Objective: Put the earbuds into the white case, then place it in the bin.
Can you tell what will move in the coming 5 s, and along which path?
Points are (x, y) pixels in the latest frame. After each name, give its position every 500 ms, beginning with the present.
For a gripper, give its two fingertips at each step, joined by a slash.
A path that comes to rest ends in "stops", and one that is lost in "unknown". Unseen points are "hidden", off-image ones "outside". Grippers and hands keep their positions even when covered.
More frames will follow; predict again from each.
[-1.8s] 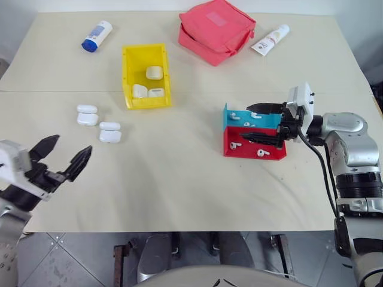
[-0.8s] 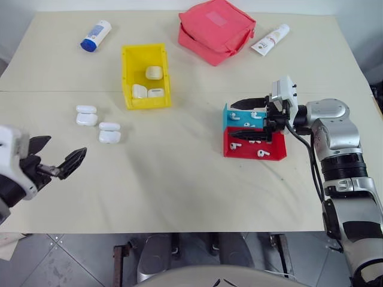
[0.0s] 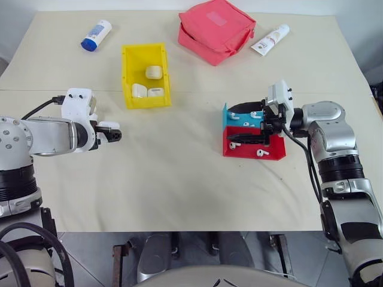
white earbud case: (109, 133) (111, 132) (111, 132) (123, 126) (195, 101) (213, 134) (213, 163) (211, 168) (212, 173) stops
white earbud: (256, 115) (256, 115) (256, 115) (257, 115) (259, 116) (262, 117) (264, 117) (264, 117) (264, 117) (263, 114) (262, 112)
red and blue tray: (254, 134) (255, 134) (255, 134) (255, 134) (257, 135) (260, 136) (262, 136) (262, 136) (262, 136) (261, 133) (260, 131)
left gripper: (103, 133)/(120, 135) (104, 133)/(125, 136) (105, 134)/(129, 137) (115, 126)/(134, 133) (189, 95)/(205, 118) (210, 123)/(220, 150) (212, 151)/(217, 179) (210, 154)/(217, 184) (211, 158)/(217, 190) stops
right gripper: (228, 109)/(227, 138) (228, 112)/(227, 140) (229, 114)/(227, 142) (232, 113)/(230, 141) (248, 110)/(245, 140) (266, 132)/(261, 160) (276, 151)/(271, 173) (276, 152)/(271, 167) (276, 149)/(270, 162) (271, 150)/(268, 159) (268, 150)/(266, 156)

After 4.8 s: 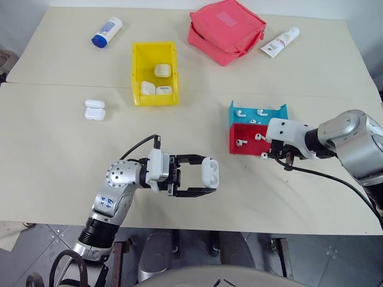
white earbud case: (211, 173) (210, 173) (210, 173) (210, 173) (209, 173) (209, 173) (208, 173) (210, 166) (212, 159) (211, 148) (209, 146)
white earbud: (266, 156) (265, 155) (265, 149) (265, 149) (264, 149) (264, 149) (264, 149) (251, 141) (238, 133) (221, 131) (209, 134)
left gripper: (209, 159)/(216, 190) (209, 159)/(216, 190) (209, 160)/(215, 190) (209, 160)/(215, 190) (209, 160)/(215, 190) (208, 160)/(215, 189) (207, 160)/(214, 189) (209, 153)/(217, 183) (210, 146)/(219, 176) (209, 136)/(220, 167) (207, 135)/(218, 166)
right gripper: (269, 151)/(267, 157) (267, 150)/(266, 155) (269, 144)/(267, 149) (272, 143)/(267, 154) (269, 141)/(264, 155) (264, 141)/(260, 155) (262, 142)/(257, 155) (248, 134)/(244, 147) (234, 126)/(232, 138) (218, 124)/(215, 136) (206, 127)/(203, 138)

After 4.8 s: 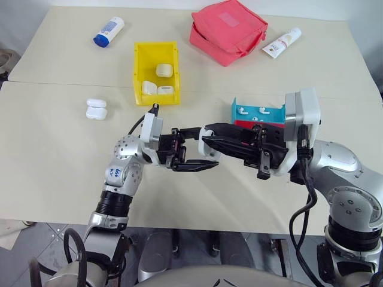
white earbud case: (209, 144) (209, 149) (214, 148) (213, 148) (205, 145) (196, 127) (194, 122) (194, 129) (191, 131) (189, 130) (182, 129)
white earbud: (208, 134) (210, 135) (219, 139) (218, 140) (209, 138) (199, 120) (197, 114) (196, 121) (193, 123) (190, 122) (183, 122)
left gripper: (207, 132)/(218, 163) (206, 138)/(218, 170) (211, 137)/(221, 169) (210, 137)/(220, 169) (202, 133)/(213, 164) (192, 118)/(206, 146) (190, 114)/(206, 140) (189, 121)/(206, 146) (186, 124)/(204, 147) (183, 123)/(202, 146) (176, 123)/(194, 144)
right gripper: (205, 127)/(202, 138) (207, 127)/(204, 139) (218, 133)/(214, 144) (218, 132)/(215, 147) (224, 121)/(219, 145) (290, 129)/(280, 148) (306, 119)/(293, 136) (267, 94)/(256, 109) (256, 101)/(246, 117) (244, 102)/(236, 117) (240, 99)/(232, 114)

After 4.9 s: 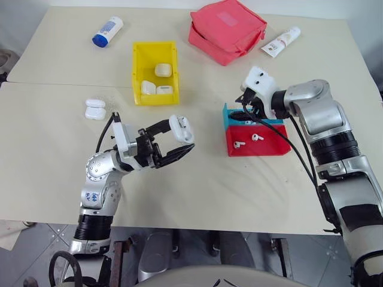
white earbud case: (182, 130) (181, 127) (181, 129) (182, 132) (182, 134) (182, 134) (183, 131) (188, 129) (200, 130) (210, 131) (208, 136)
white earbud: (183, 122) (181, 120) (182, 122) (183, 124) (184, 126) (183, 126) (183, 124) (189, 122) (203, 124) (214, 124) (213, 129)
white earbud: hidden (254, 112) (254, 112) (252, 112) (251, 111) (250, 110) (247, 99) (239, 111) (227, 111) (211, 131) (210, 138)
left gripper: (176, 123)/(194, 145) (175, 121)/(194, 143) (175, 124)/(194, 145) (176, 126)/(195, 147) (176, 128)/(196, 149) (176, 128)/(196, 149) (177, 125)/(196, 146) (183, 123)/(200, 145) (198, 123)/(209, 147) (207, 123)/(218, 151) (206, 126)/(215, 155)
right gripper: (235, 100)/(228, 115) (257, 95)/(250, 111) (254, 97)/(248, 114) (252, 99)/(247, 115) (249, 101)/(245, 116) (249, 105)/(245, 114) (245, 96)/(243, 102) (238, 106)/(235, 114) (226, 106)/(223, 114) (212, 127)/(208, 134) (212, 135)/(210, 141)

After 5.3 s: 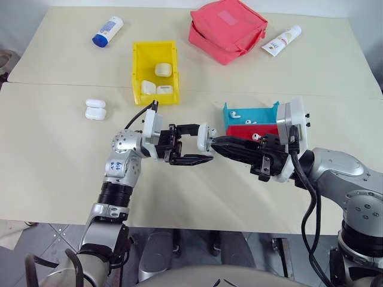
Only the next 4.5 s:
white earbud case: (206, 139) (205, 137) (204, 137) (205, 134) (209, 131) (207, 132) (203, 128) (185, 95) (162, 66) (164, 79)
left gripper: (205, 129)/(213, 158) (203, 127)/(212, 156) (202, 127)/(211, 155) (203, 125)/(211, 152) (206, 121)/(213, 149) (204, 121)/(210, 148) (202, 115)/(206, 142) (181, 87)/(192, 108) (154, 62)/(171, 80) (148, 82)/(166, 112)
right gripper: (212, 139)/(211, 145) (213, 135)/(210, 142) (212, 127)/(210, 134) (209, 114)/(203, 132) (200, 109)/(193, 132) (201, 118)/(201, 124) (224, 123)/(223, 126) (249, 109)/(241, 132) (252, 103)/(240, 134) (256, 118)/(248, 149)

